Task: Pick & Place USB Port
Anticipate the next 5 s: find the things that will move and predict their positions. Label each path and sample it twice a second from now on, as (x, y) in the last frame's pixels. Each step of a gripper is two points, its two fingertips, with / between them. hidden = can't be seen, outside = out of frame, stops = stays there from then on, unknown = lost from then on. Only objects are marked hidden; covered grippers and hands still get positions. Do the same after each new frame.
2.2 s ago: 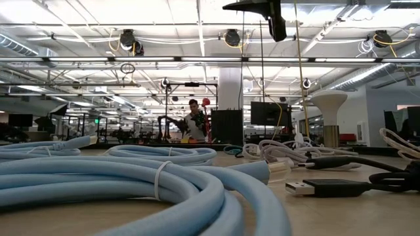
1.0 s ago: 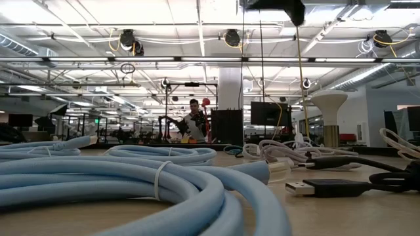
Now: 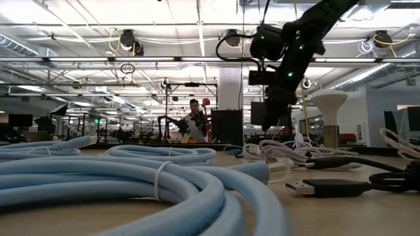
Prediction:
teal coiled cable: (238, 151) (238, 151) (242, 151) (247, 151) (269, 92) (356, 41) hidden hidden hidden hidden hidden
robot's left gripper: (165, 1)/outside (159, 6)/(160, 4) (159, 6)/(159, 5) (157, 7)/(158, 6) (152, 12)/(153, 11) (151, 13)/(152, 12) (150, 15)/(151, 14) (144, 12)/(145, 11) (136, 1)/outside outside outside
robot's right gripper: (261, 132)/(262, 130) (253, 146)/(253, 144) (255, 157)/(256, 154) (257, 157)/(258, 157) (263, 98)/(263, 98) (381, 36)/(379, 38) outside outside outside outside outside

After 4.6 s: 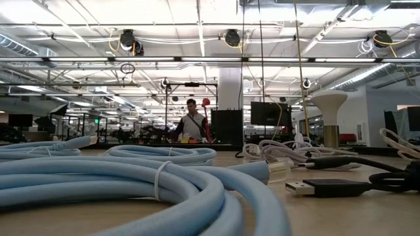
robot's left gripper: outside outside outside (111, 8)/(111, 6) (106, 10)/(106, 8) (106, 10)/(106, 8) (105, 9)/(105, 7) (104, 8)/(104, 6) (100, 7)/(100, 6) (97, 8)/(97, 6) (93, 5)/(92, 3)

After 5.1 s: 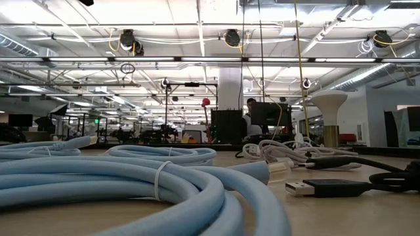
light blue coiled cable: (38, 149) (38, 149) (38, 149) (38, 149) (38, 149) (38, 149) (38, 149) (29, 137) (25, 91) (30, 28) (43, 6)
robot's left gripper: (92, 4)/(91, 2) outside outside (128, 96)/(135, 87) (38, 96)/(14, 92) (20, 111)/outside outside outside outside (68, 5)/(73, 2) outside
robot's right gripper: outside outside (273, 51)/(277, 56) (248, 11)/(254, 24) outside/(251, 11) (240, 1)/(247, 13) (240, 1)/(247, 13) (240, 0)/(247, 13) (240, 1)/(247, 12) outside/(246, 8) outside

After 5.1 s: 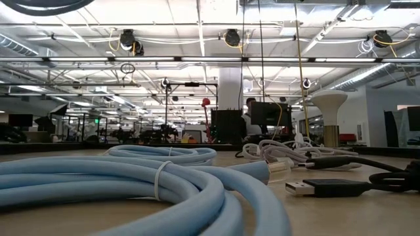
light blue coiled cable: (46, 1) (123, 5) (127, 5) (131, 4) (143, 3) (159, 1) (168, 0) (173, 0) hidden hidden hidden
robot's right gripper: outside outside/(243, 8) outside/(209, 6) outside outside outside outside outside outside outside outside

